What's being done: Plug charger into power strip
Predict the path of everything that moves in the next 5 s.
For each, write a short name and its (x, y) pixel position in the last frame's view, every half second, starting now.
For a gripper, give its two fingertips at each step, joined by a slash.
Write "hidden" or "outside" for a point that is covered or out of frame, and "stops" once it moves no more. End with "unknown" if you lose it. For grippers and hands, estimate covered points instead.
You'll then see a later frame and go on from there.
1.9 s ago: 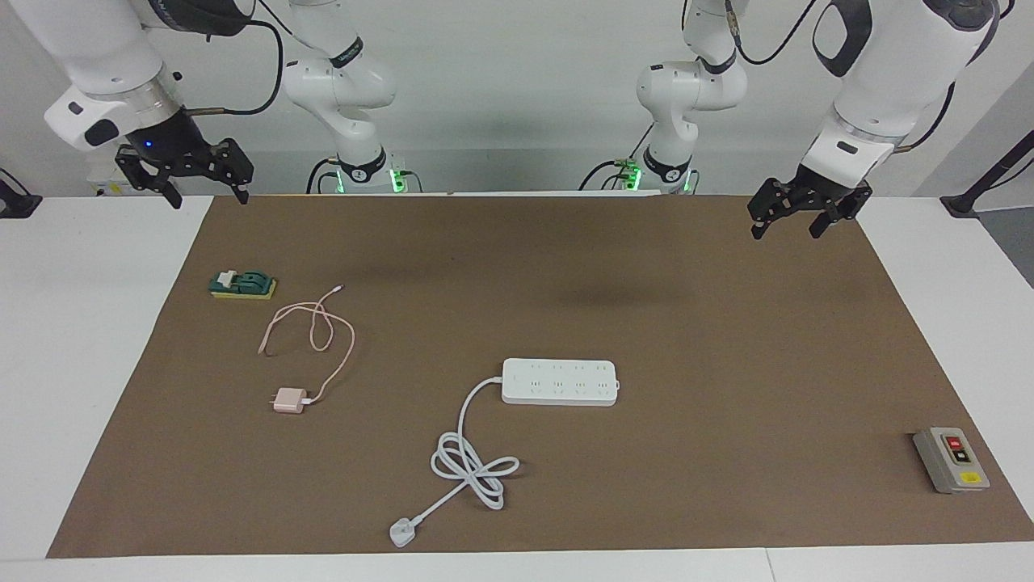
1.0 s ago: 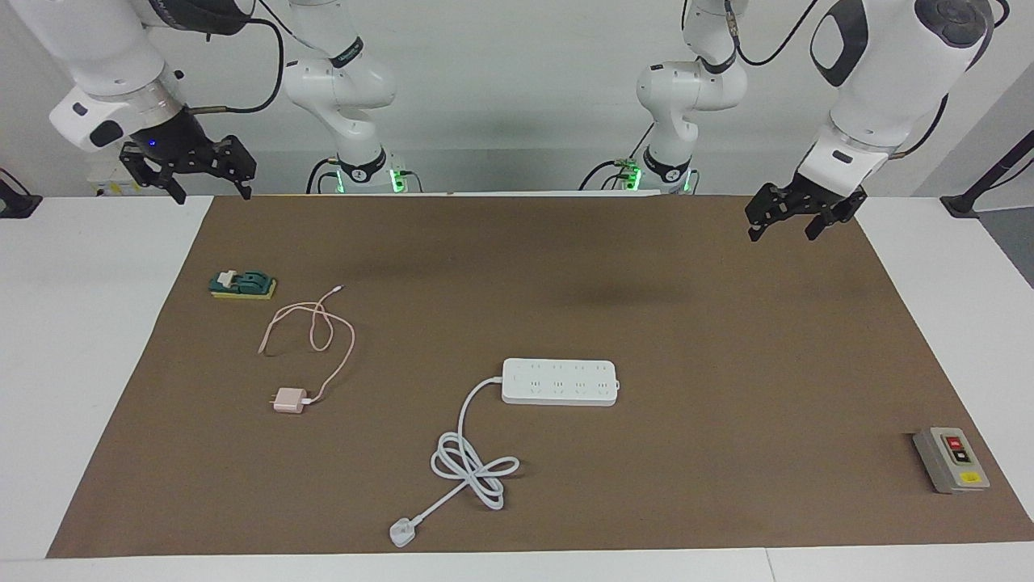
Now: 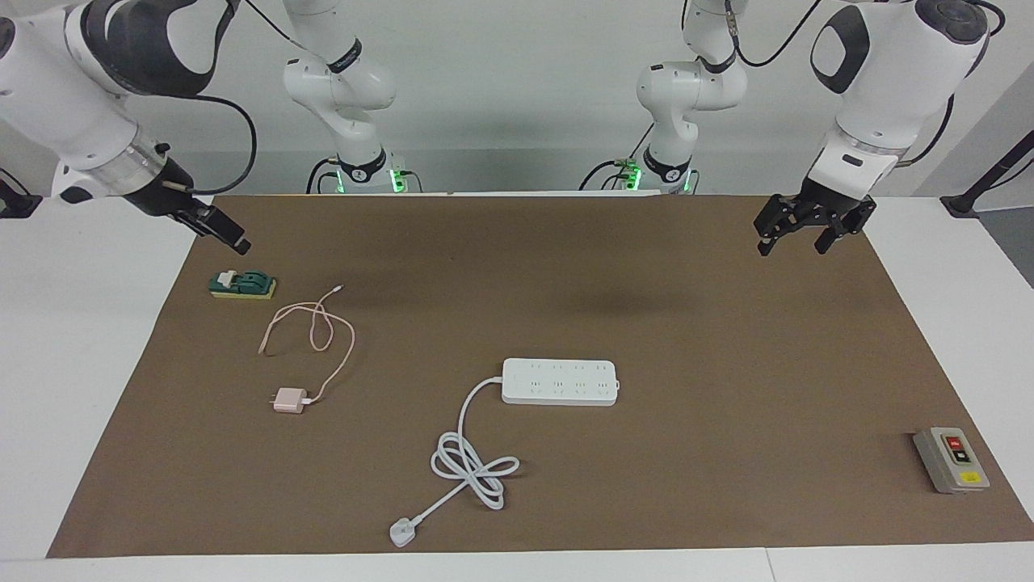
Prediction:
pink charger with cable: (289, 399) (289, 399) (289, 399) (289, 399) (289, 399) (289, 399) (290, 399) (290, 398) (290, 397) (295, 393) (309, 380)
robot's left gripper: (766, 250)/(818, 248) (748, 248)/(799, 247) (709, 240)/(751, 246) (646, 239)/(669, 263) (576, 241)/(583, 271) (529, 277)/(528, 303) (508, 263)/(506, 293) (503, 268)/(502, 300) (506, 272)/(506, 303) stops
robot's right gripper: (206, 232)/(244, 249) (236, 274)/(252, 303) (255, 302)/(256, 341) (267, 332)/(263, 374) (276, 349)/(269, 391) (282, 355)/(276, 396) (284, 364)/(279, 404) (286, 373)/(281, 412) (290, 383)/(286, 409) (290, 393)/(287, 408) (299, 385)/(298, 400)

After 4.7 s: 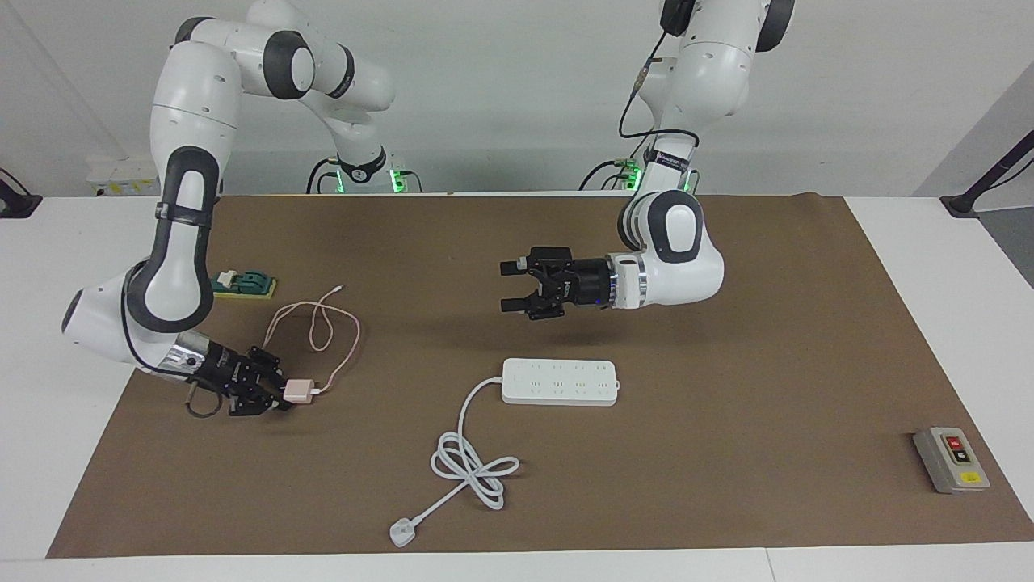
pink charger with cable: (297, 391) (320, 370) (343, 348) (360, 335) (429, 313) (479, 305) (497, 302) stops
robot's left gripper: (505, 271)/(504, 306) (506, 276)/(506, 309) (514, 278)/(511, 311) (524, 279)/(519, 311) (522, 281)/(519, 314) (516, 281)/(513, 313) (512, 284)/(510, 315) (505, 280)/(504, 312) (502, 280)/(501, 310) (489, 288)/(489, 300) (488, 289)/(489, 300)
robot's right gripper: (293, 391)/(291, 406) (301, 379)/(300, 394) (321, 354)/(321, 369) (369, 325)/(370, 342) (439, 311)/(440, 328) (468, 306)/(470, 323) (482, 303)/(485, 319) stops

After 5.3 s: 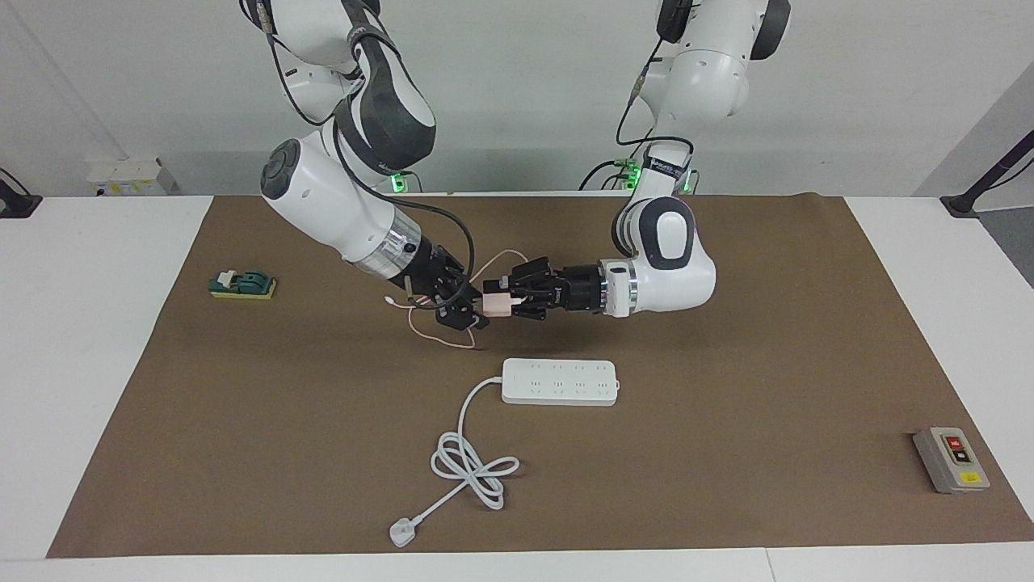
pink charger with cable: (498, 304) (513, 324) (583, 313) (652, 303) (698, 297) (722, 295) (740, 289) (732, 295) (693, 298) (652, 303) (613, 345)
robot's left gripper: (489, 294)/(490, 304) (500, 312)/(501, 323) (543, 309)/(550, 316) (644, 299)/(656, 303) (690, 287)/(704, 289) (713, 288)/(728, 289) (725, 285)/(740, 285) (719, 297)/(732, 293) (670, 301)/(677, 291) (633, 322)/(634, 310) (596, 360)/(596, 347)
robot's right gripper: (472, 291)/(481, 330) (434, 291)/(439, 332) (378, 282)/(389, 318) (311, 275)/(342, 296) (240, 259)/(289, 265) (205, 229)/(262, 229) (187, 201)/(246, 198) (180, 188)/(243, 187) (179, 180)/(242, 178) stops

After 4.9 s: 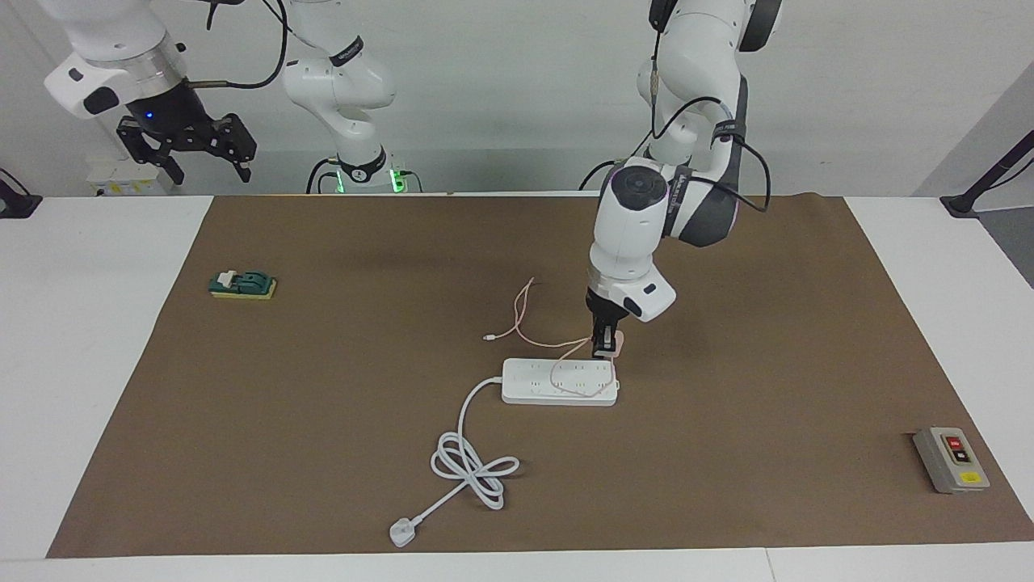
pink charger with cable: (612, 343) (619, 362) (649, 380) (680, 384) (712, 390) (648, 381) (623, 373) (620, 367) (615, 361) stops
robot's left gripper: (600, 354)/(600, 341) (609, 385)/(608, 371) (649, 394)/(648, 380) (666, 397)/(665, 382) (701, 399)/(700, 385) (629, 389)/(629, 376) (611, 382)/(612, 368) (608, 373)/(609, 359) (602, 371)/(603, 357) stops

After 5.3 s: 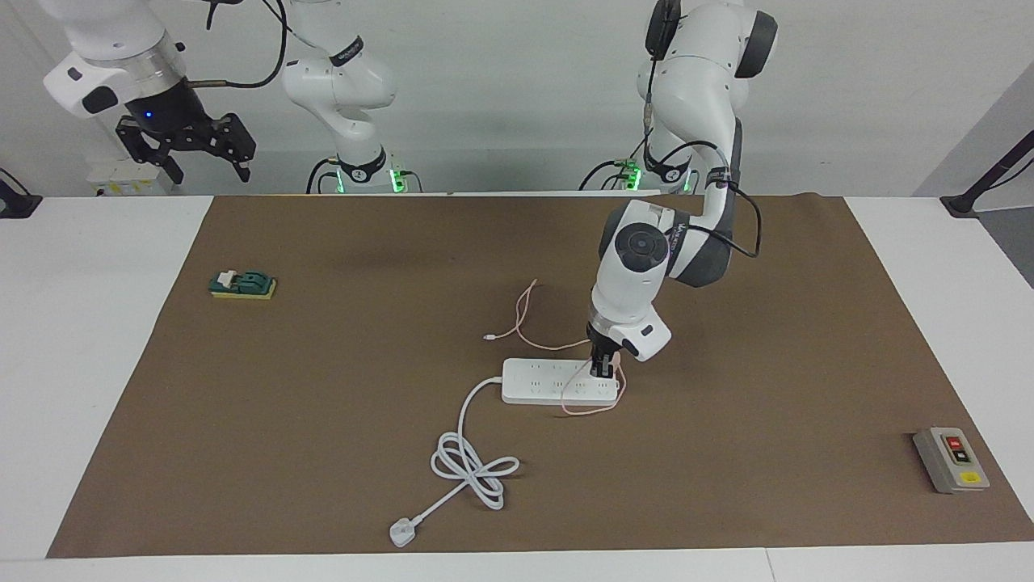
robot's left gripper: (596, 373)/(595, 359) (594, 371)/(593, 358) (593, 371)/(593, 358) (593, 371)/(593, 358) (593, 371)/(593, 358) (593, 371)/(593, 358) (593, 373)/(592, 360) (593, 373)/(592, 360) (604, 386)/(603, 348) (621, 372)/(620, 332) (684, 346)/(696, 307)

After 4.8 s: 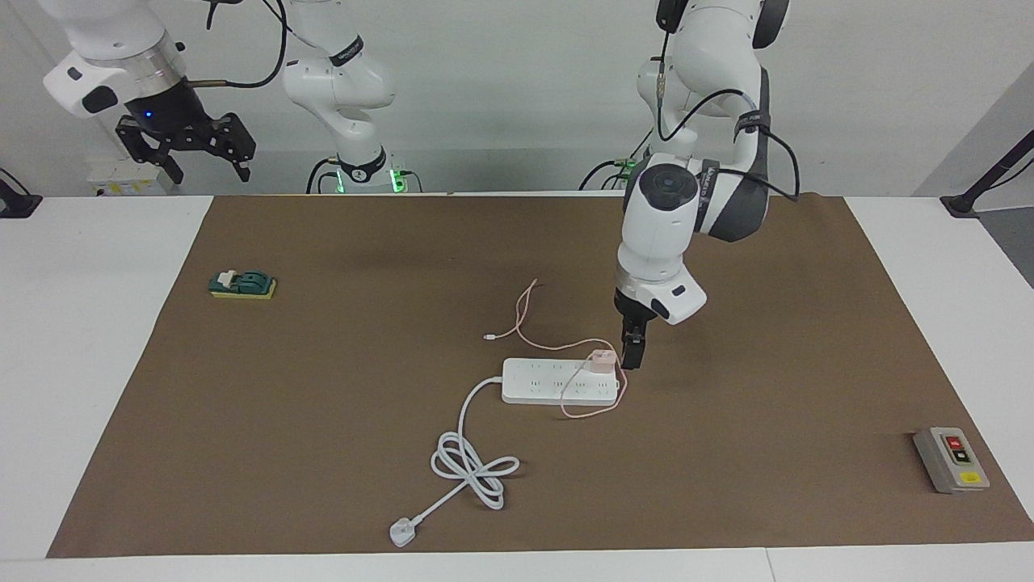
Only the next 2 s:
robot's left gripper: (654, 353)/(660, 313) (747, 327)/(776, 296) (799, 261)/(847, 245) (782, 221)/(833, 210) (764, 219)/(816, 215)

